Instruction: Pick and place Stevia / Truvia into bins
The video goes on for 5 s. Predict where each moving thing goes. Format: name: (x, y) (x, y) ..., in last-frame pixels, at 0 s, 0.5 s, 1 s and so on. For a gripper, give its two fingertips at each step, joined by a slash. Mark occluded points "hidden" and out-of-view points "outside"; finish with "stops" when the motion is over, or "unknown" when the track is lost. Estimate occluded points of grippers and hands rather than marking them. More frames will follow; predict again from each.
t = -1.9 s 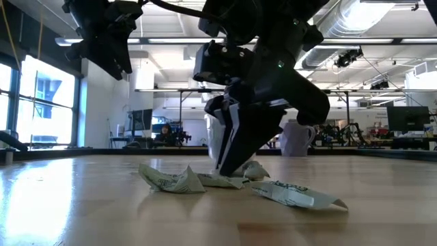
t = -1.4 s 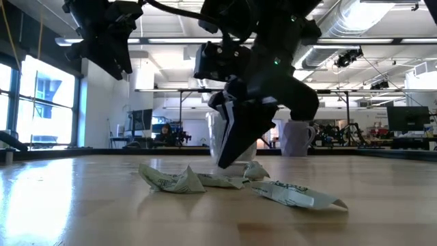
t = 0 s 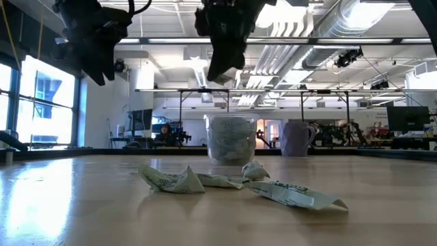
green-printed sweetener packet: (221, 79) (234, 82) (230, 85) (232, 92) (236, 112) (234, 122) stops
robot's left gripper: (104, 85)/(114, 80) (95, 87)/(105, 84) (107, 85)/(117, 79) (105, 85)/(116, 80) (105, 85)/(116, 80) (104, 86)/(115, 81) (103, 86)/(114, 82) (103, 86)/(114, 82) (104, 86)/(115, 81) (104, 86)/(115, 81) (104, 82)/(115, 76)
robot's right gripper: (209, 78)/(209, 78) (223, 84)/(223, 84) (218, 88)/(218, 88) (214, 87)/(214, 87) (217, 110)/(217, 110) (219, 93)/(225, 100) (229, 117)/(230, 118) (224, 105)/(225, 106) (235, 123)/(236, 124) (249, 68)/(246, 72) (277, 119)/(248, 119)

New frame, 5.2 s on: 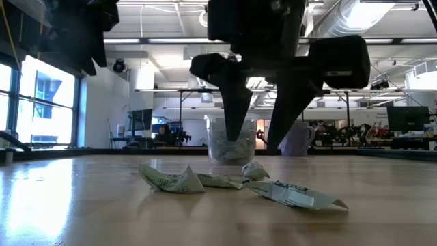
green-printed sweetener packet: (255, 171) (261, 172) (240, 59) (223, 93) (212, 113) (212, 113) (213, 117) stops
robot's left gripper: (96, 76)/(106, 68) (71, 57)/(82, 44) (73, 56)/(85, 43) (73, 71)/(86, 60) (75, 71)/(88, 60) (80, 70)/(94, 58) (84, 69)/(98, 57) (83, 69)/(97, 58) (86, 69)/(99, 58) (84, 70)/(98, 60) (82, 71)/(95, 62)
robot's right gripper: (270, 147)/(235, 140) (267, 177)/(249, 174) (246, 72)/(246, 72) (238, 106)/(238, 108) (216, 74)/(216, 78) (191, 86)/(193, 87) (212, 114)/(213, 114) (203, 89)/(204, 90) (205, 113)/(206, 113) (218, 94)/(218, 95) (281, 116)/(268, 121)

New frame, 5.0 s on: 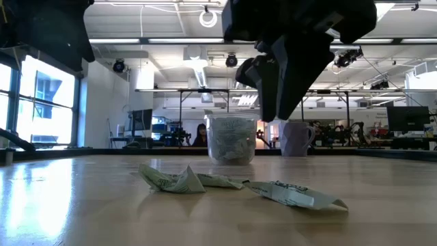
green-printed sweetener packet: (218, 181) (218, 181) (211, 169) (204, 157) (207, 143) (214, 129) (220, 116) stops
robot's left gripper: (82, 71)/(95, 62) (77, 73)/(88, 63) (73, 74)/(84, 64) (72, 74)/(83, 65) (73, 74)/(84, 64) (78, 73)/(89, 63) (82, 71)/(93, 61) (83, 71)/(95, 61) (104, 53)/(117, 35) (105, 70)/(119, 48) (104, 72)/(118, 51)
robot's right gripper: (281, 116)/(268, 121) (222, 149)/(218, 152) (216, 191)/(217, 185) (219, 178)/(219, 178) (218, 64)/(218, 64) (236, 114)/(236, 114) (247, 119)/(246, 115) (245, 83)/(243, 82) (284, 64)/(270, 76) (295, 121)/(292, 134) (297, 182)/(302, 184)

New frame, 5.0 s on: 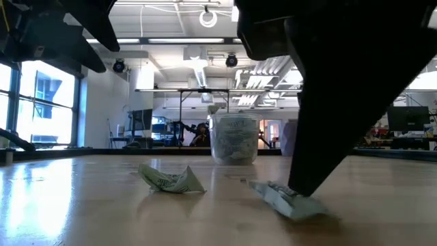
green-printed sweetener packet: (290, 200) (281, 188) (271, 177) (269, 174) (269, 174) (265, 172) (261, 171) (254, 156) (245, 137) (237, 119) (236, 115)
robot's left gripper: (104, 72)/(118, 51) (104, 72)/(119, 51) (105, 72)/(119, 51) (108, 71)/(122, 51) (115, 61)/(130, 38) (128, 49)/(142, 24) (128, 49)/(142, 24) (128, 50)/(141, 26) (129, 43)/(142, 20) (117, 45)/(129, 25) (120, 44)/(134, 26)
robot's right gripper: (297, 182)/(302, 184) (255, 170)/(270, 167) (278, 120)/(273, 111) (294, 144)/(258, 135) (279, 155)/(244, 148) (296, 171)/(262, 168) (273, 168)/(263, 167) (266, 130)/(266, 130) (250, 79)/(250, 79) (240, 112)/(240, 112) (238, 110)/(238, 109)

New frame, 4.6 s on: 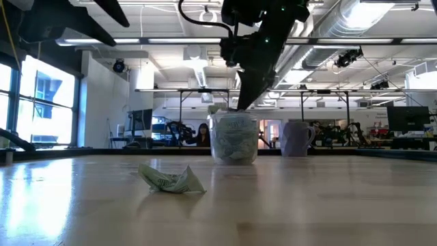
green-printed sweetener packet: (221, 113) (221, 113) hidden hidden hidden hidden (221, 114) (227, 118) (231, 122) stops
green-printed sweetener packet: (236, 115) (236, 115) (236, 115) (236, 115) hidden hidden (236, 116) (240, 118) (243, 120) stops
green-printed sweetener packet: (171, 180) (171, 180) (171, 180) (170, 179) (165, 175) (188, 148) (218, 116) (234, 114) (243, 116) stops
robot's left gripper: (117, 45)/(130, 26) (123, 42)/(135, 22) (123, 36)/(135, 14) (114, 35)/(121, 11) (114, 35)/(120, 12) (115, 35)/(121, 11) (124, 35)/(132, 14) (124, 36)/(132, 15) (128, 36)/(137, 16) (136, 27)/(145, 7) outside
robot's right gripper: (239, 112)/(239, 112) (239, 108)/(239, 107) (231, 98)/(222, 107) (167, 163)/(172, 165) (171, 189)/(173, 186) (202, 75)/(202, 76) (231, 100)/(231, 100) (226, 123)/(226, 123) (231, 111)/(232, 111) (231, 56)/(233, 58) outside

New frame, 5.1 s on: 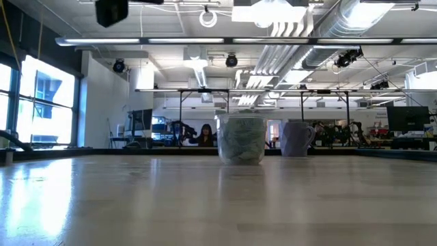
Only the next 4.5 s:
robot's left gripper: outside (164, 20)/(165, 2) (130, 46)/(129, 31) (102, 49)/(97, 32) (104, 59)/(99, 44) (103, 91)/(103, 77) (107, 92)/(107, 84) stops
robot's right gripper: outside (304, 18)/(303, 31) (314, 37)/(314, 50) (318, 16)/(313, 30) (324, 23)/(319, 36) (321, 42)/(317, 53) (318, 83)/(318, 92) (321, 94)/(321, 104) stops

